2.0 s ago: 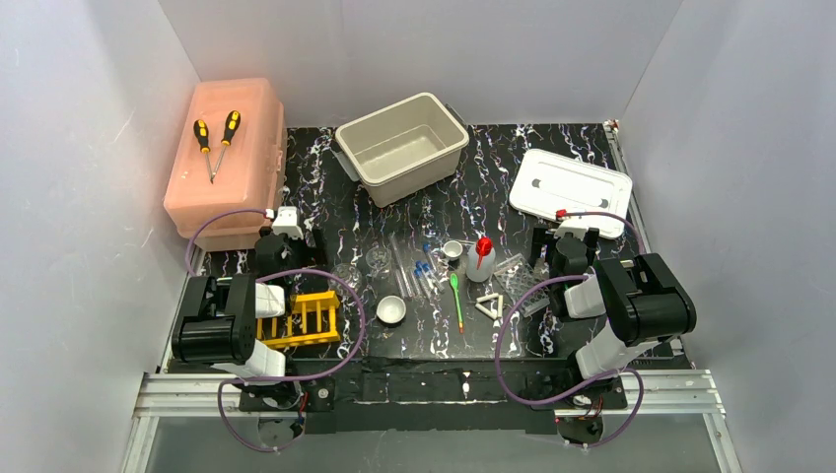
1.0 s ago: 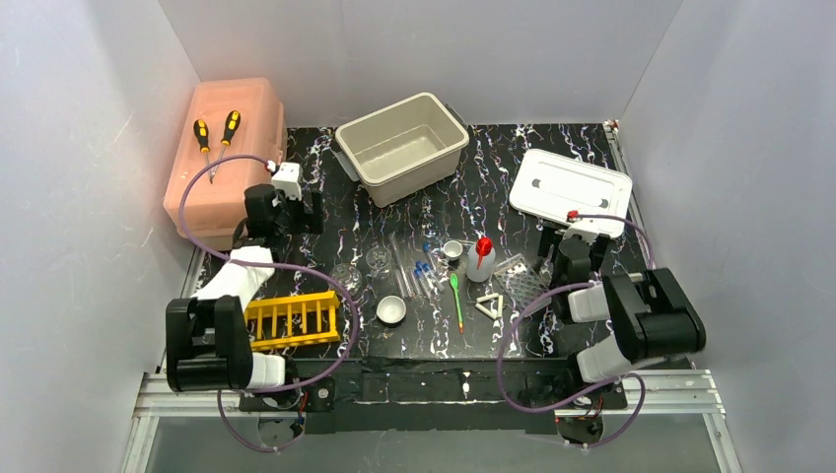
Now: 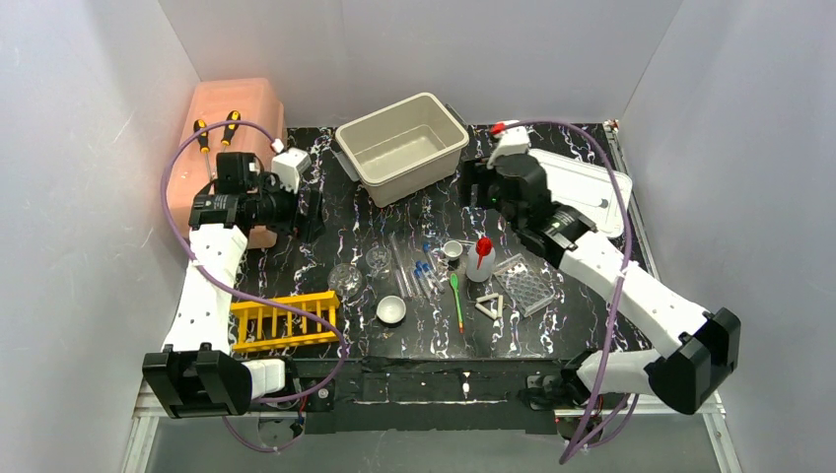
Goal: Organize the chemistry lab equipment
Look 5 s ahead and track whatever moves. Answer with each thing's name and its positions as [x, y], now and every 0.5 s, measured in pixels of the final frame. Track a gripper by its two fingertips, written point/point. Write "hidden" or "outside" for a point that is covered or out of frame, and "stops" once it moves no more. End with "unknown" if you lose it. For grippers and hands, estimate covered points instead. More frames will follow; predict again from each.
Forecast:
blue-capped test tube: [431, 259] [431, 259] [431, 259] hidden hidden [431, 259] [431, 258] [428, 252] [391, 220] [374, 207] [368, 204]
robot's left gripper: [294, 217]/[327, 230] [288, 249]/[316, 270] [306, 231]/[333, 244] [313, 229]/[340, 241] [314, 231]/[340, 244] [315, 235]/[341, 247] [315, 233]/[341, 245] [325, 217]/[351, 223] [354, 220]/[375, 224] [365, 216]/[381, 222] [366, 212]/[374, 216]
robot's right gripper: [459, 181]/[493, 176] [420, 237]/[446, 223] [416, 249]/[432, 239] [411, 258]/[425, 250] [422, 268]/[431, 262] [423, 242]/[432, 237] [426, 247]/[431, 244] [416, 221]/[416, 221] [382, 193]/[382, 193] [369, 186]/[369, 186] [365, 185]/[366, 185]

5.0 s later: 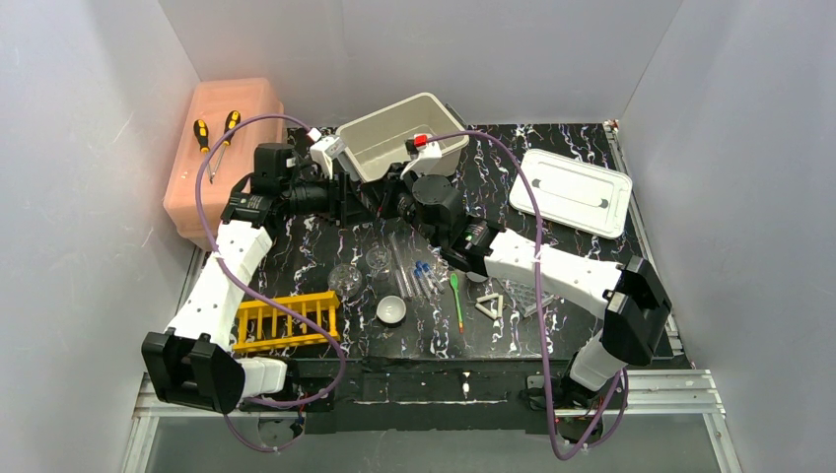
blue-capped test tube: [368, 204] [362, 208] [359, 212] [363, 216] [364, 217] [366, 218] [425, 207] hidden hidden hidden hidden
robot's left gripper: [366, 212]/[375, 216] [364, 214]/[367, 216] [361, 223]/[363, 226] [365, 227]/[367, 230] [366, 229]/[368, 232] [366, 230]/[368, 233] [355, 221]/[377, 247] [350, 219]/[377, 235] [347, 236]/[374, 248] stops
robot's right gripper: [365, 184]/[366, 184] [364, 187]/[375, 186] [364, 195]/[383, 190] [357, 206]/[372, 201] [360, 206]/[369, 203] [362, 215]/[366, 213] [406, 200]/[410, 199] [515, 215]/[520, 215] [523, 247]/[527, 248] stops

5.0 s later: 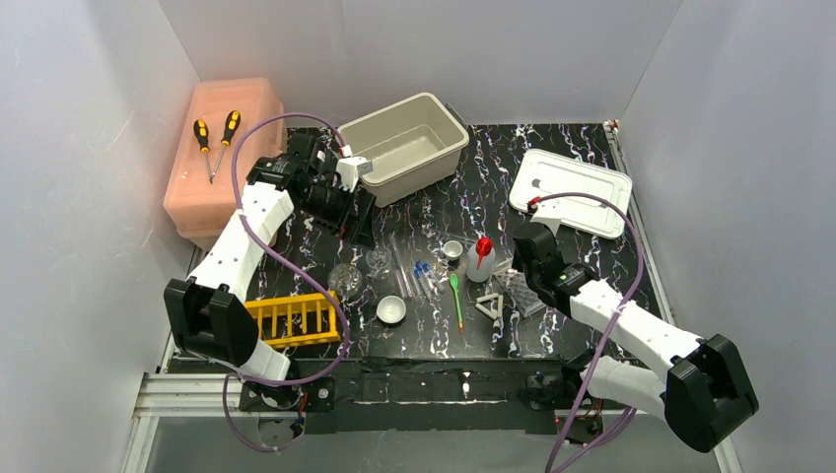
robot's left gripper: [348, 234]/[375, 246] [348, 236]/[375, 248] [347, 235]/[374, 247] [346, 234]/[374, 247] [336, 225]/[364, 234] [334, 225]/[363, 235] [334, 228]/[363, 238] stops
robot's right gripper: [522, 248]/[526, 249] [521, 253]/[525, 253] [518, 259]/[524, 260] [511, 227]/[530, 228] [415, 239]/[425, 235] [417, 268]/[425, 264] [425, 269]/[432, 265] stops

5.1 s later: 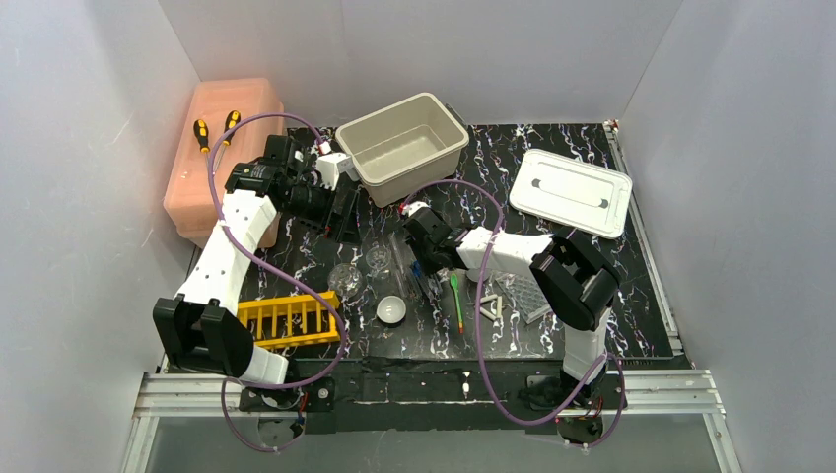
blue-capped test tube: [430, 278] [404, 249] [380, 223] [371, 217] [362, 211] [358, 213] [359, 215] [361, 215] [388, 222] [478, 209] [515, 240]
robot's left gripper: [333, 231]/[361, 242] [342, 237]/[368, 246] [364, 225]/[384, 237] [373, 222]/[379, 226] [367, 218]/[369, 221] [361, 225]/[363, 228] [359, 224]/[361, 227] [358, 225]/[361, 228] [346, 213]/[371, 241] [335, 208]/[366, 228] [324, 210]/[356, 223]
robot's right gripper: [426, 266]/[431, 263] [417, 240]/[417, 240] [370, 195]/[370, 195] [366, 196]/[366, 196] [361, 182]/[369, 179] [354, 188]/[371, 183] [353, 202]/[366, 198] [358, 208]/[361, 206] [396, 213]/[396, 213] [504, 205]/[504, 205] [531, 247]/[531, 247]

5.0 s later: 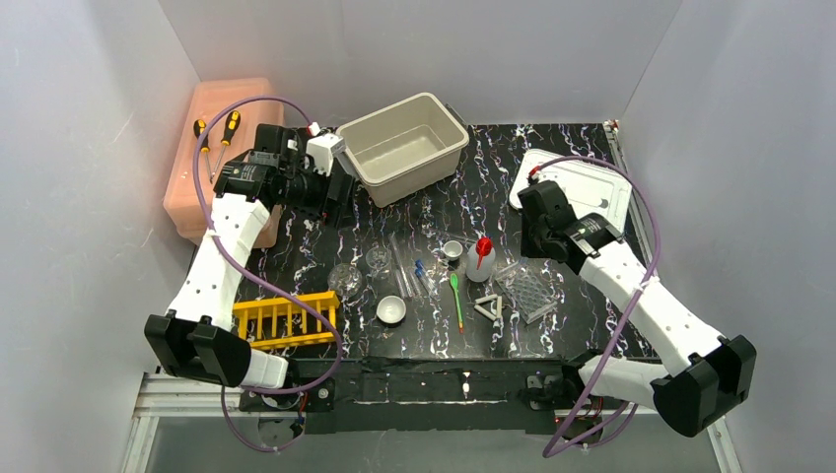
blue-capped test tube: [517, 242] hidden hidden hidden hidden [533, 280] [533, 281] [533, 281] [533, 281] hidden hidden
robot's right gripper: [530, 245]/[530, 245] [538, 260]/[538, 260] [538, 259]/[538, 259] [536, 263]/[536, 263] [537, 266]/[537, 266] [540, 271]/[540, 271] [532, 259]/[545, 261] [444, 236]/[454, 233] [419, 269]/[428, 264] stops

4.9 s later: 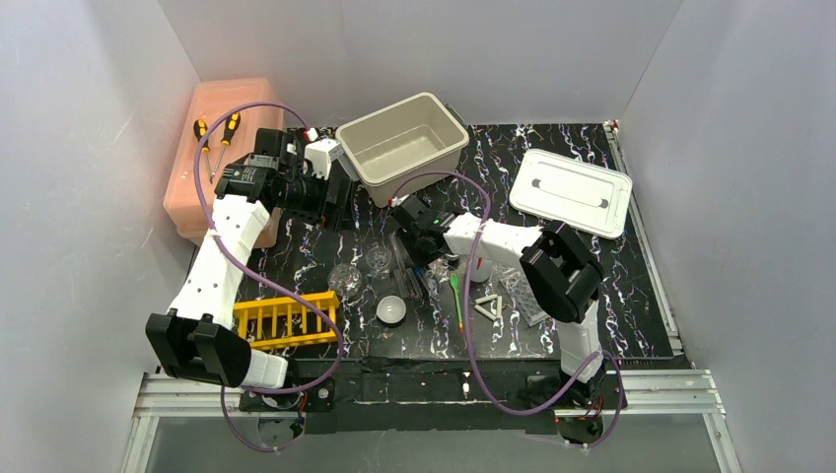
blue-capped test tube: [425, 276] [425, 276] [413, 222] [381, 204] [372, 200] [366, 199] [360, 202] [362, 212] [364, 216] [366, 216] [375, 222]
robot's left gripper: [322, 216]/[355, 227] [323, 216]/[355, 227] [342, 219]/[371, 225] [362, 210]/[384, 218] [378, 215]/[381, 216] [371, 216]/[374, 218] [357, 221]/[360, 225] [356, 228]/[359, 232] [358, 229]/[361, 233] [358, 230]/[361, 234] [348, 220]/[371, 249]
robot's right gripper: [418, 263]/[426, 258] [423, 264]/[423, 264] [409, 202]/[409, 202] [381, 192]/[381, 192] [375, 186]/[375, 186] [368, 170]/[381, 169] [369, 190]/[385, 188] [368, 194]/[383, 194] [362, 200]/[371, 200] [364, 204]/[370, 204] [377, 207]/[377, 207]

